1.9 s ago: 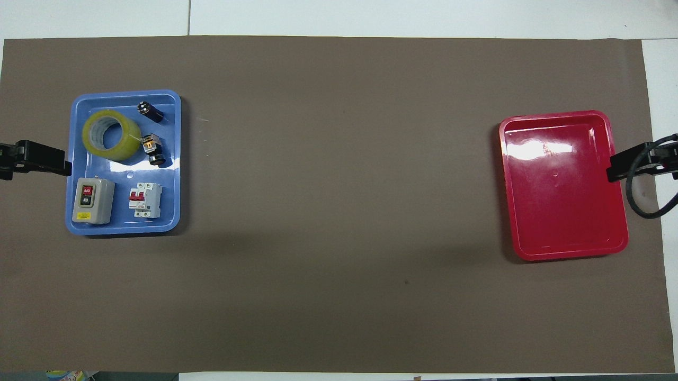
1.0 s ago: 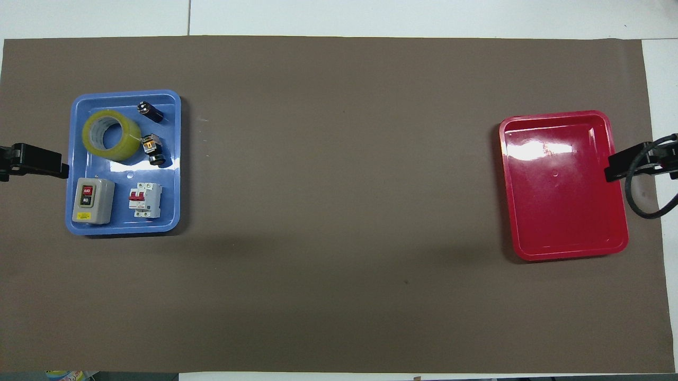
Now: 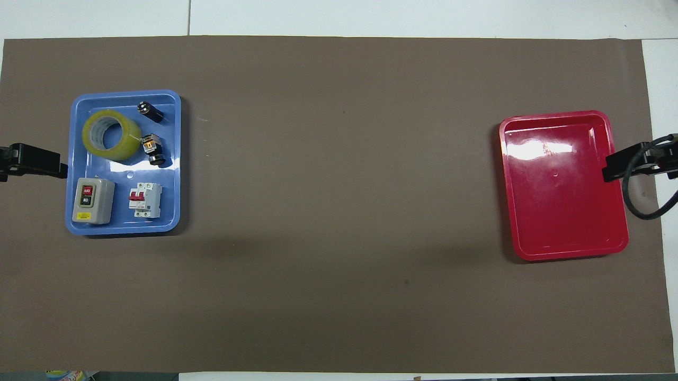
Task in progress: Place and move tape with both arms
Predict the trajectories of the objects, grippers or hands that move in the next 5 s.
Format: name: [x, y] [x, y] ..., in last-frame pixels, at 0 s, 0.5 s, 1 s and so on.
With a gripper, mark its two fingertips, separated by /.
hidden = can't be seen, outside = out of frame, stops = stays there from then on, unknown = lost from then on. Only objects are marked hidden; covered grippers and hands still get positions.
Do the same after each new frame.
yellow tape roll: [111, 134] [111, 134] [111, 134] [111, 134] [111, 134] [111, 134] [111, 134] [111, 134] [113, 139] [100, 138] [152, 143]
robot's left gripper: [60, 170]/[3, 174] [58, 171]/[0, 174] [54, 171]/outside [48, 169]/outside [52, 152]/outside [69, 121]/[22, 125] [91, 117]/[50, 121] [110, 131]/[73, 134] [103, 142]/[88, 144] [87, 139]/[78, 140] [144, 144]/[134, 146]

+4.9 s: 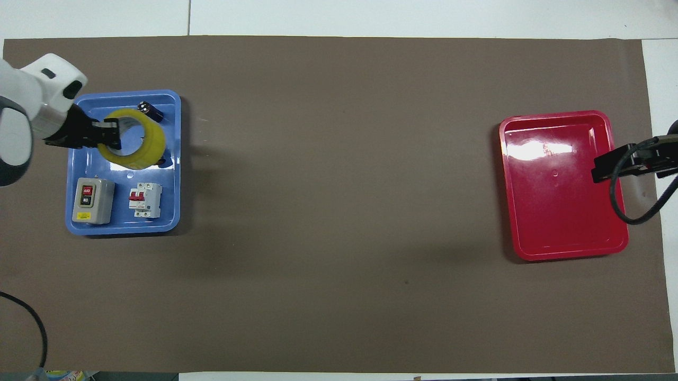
yellow tape roll: [131, 139] [230, 158] [308, 176] [331, 188] [333, 190] [333, 190] [333, 190] [333, 191] [333, 194] [355, 186] [453, 165]
robot's left gripper: [116, 143]/[106, 145] [238, 160]/[228, 161] [296, 179]/[287, 180] [316, 190]/[308, 191] [309, 173]/[274, 179] [206, 156]/[159, 163] [96, 152]/[43, 157] [48, 162]/outside [55, 169]/outside stops
robot's right gripper: [658, 170]/[597, 175] [658, 170]/[598, 175] [659, 170]/[599, 175] [660, 171]/[599, 175] [646, 162]/[588, 170] [471, 154]/[421, 160] [375, 161]/[334, 164] [370, 185]/[333, 189] [366, 193]/[343, 196] [364, 188]/[355, 189] [478, 150]/[469, 152]

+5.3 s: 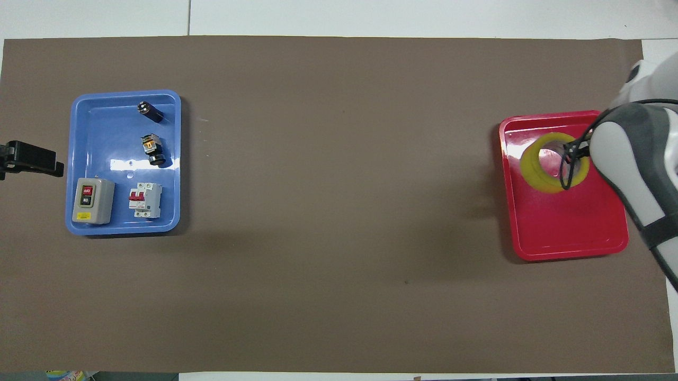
yellow tape roll: [554, 163] [581, 181] [562, 189] [556, 188] stops
robot's right gripper: [580, 155]/[571, 158] [604, 178]/[596, 181] [586, 182]/[578, 184] [580, 180]/[569, 184] [609, 155]/[570, 168] [670, 153]/[621, 168] outside/[638, 176] outside/[636, 181] outside/[645, 182] outside/[643, 182] outside/[657, 173]

